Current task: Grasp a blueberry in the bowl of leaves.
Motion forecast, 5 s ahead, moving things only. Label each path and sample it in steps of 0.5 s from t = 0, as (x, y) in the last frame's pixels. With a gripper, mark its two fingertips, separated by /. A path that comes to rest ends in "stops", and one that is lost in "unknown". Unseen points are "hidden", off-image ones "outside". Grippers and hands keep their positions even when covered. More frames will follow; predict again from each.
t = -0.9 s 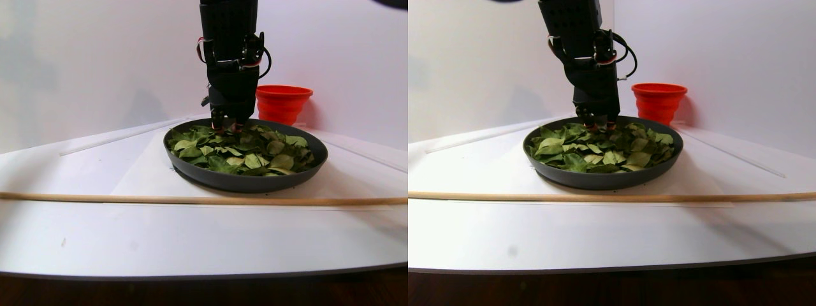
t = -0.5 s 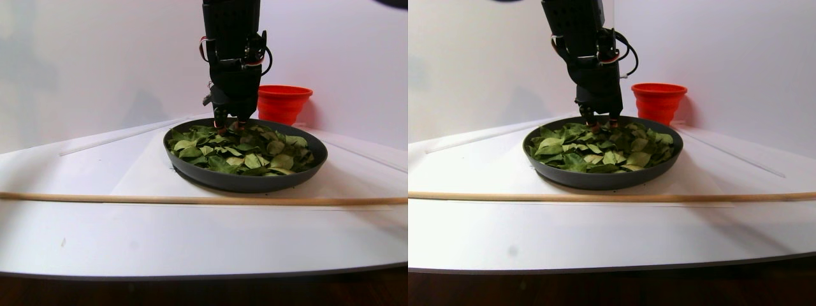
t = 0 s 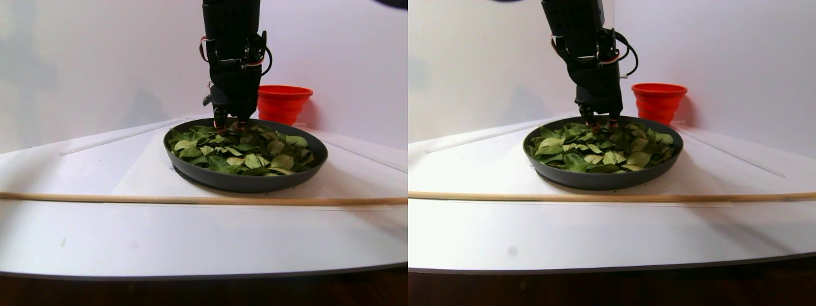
black gripper with red fingertips: (221, 131)/(241, 130) (221, 131)/(241, 130) (219, 129)/(239, 127) (218, 127)/(237, 124) (216, 131)/(236, 129) (214, 129)/(234, 126) (212, 123)/(230, 121) (210, 126)/(228, 124) (205, 134)/(226, 131) (203, 134)/(225, 132) (203, 140)/(224, 138)

